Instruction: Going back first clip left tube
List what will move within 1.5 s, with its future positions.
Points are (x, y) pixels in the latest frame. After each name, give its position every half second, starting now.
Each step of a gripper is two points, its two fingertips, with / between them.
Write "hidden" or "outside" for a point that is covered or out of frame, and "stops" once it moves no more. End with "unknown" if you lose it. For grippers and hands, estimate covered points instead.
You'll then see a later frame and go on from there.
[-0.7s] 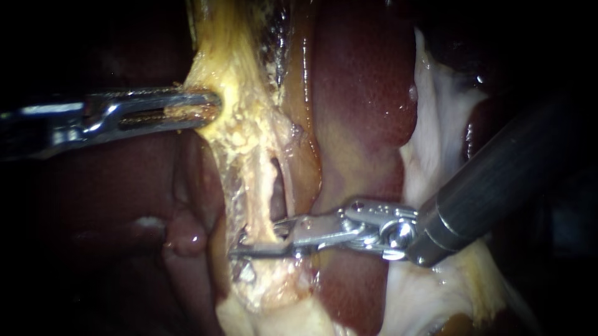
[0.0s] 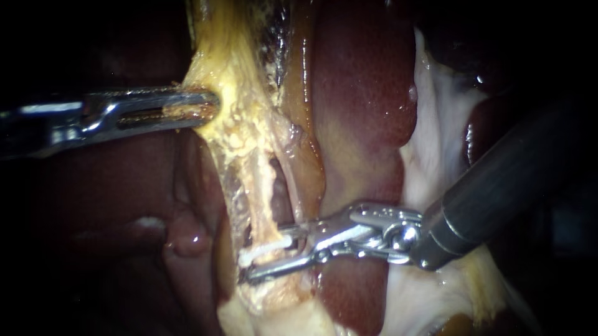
left gripper: (219, 96)/(216, 114) (217, 97)/(214, 115) (218, 96)/(215, 113) (235, 93)/(232, 110)
right gripper: (244, 239)/(241, 277) (290, 212)/(295, 263) (335, 176)/(341, 235) (351, 164)/(357, 227)

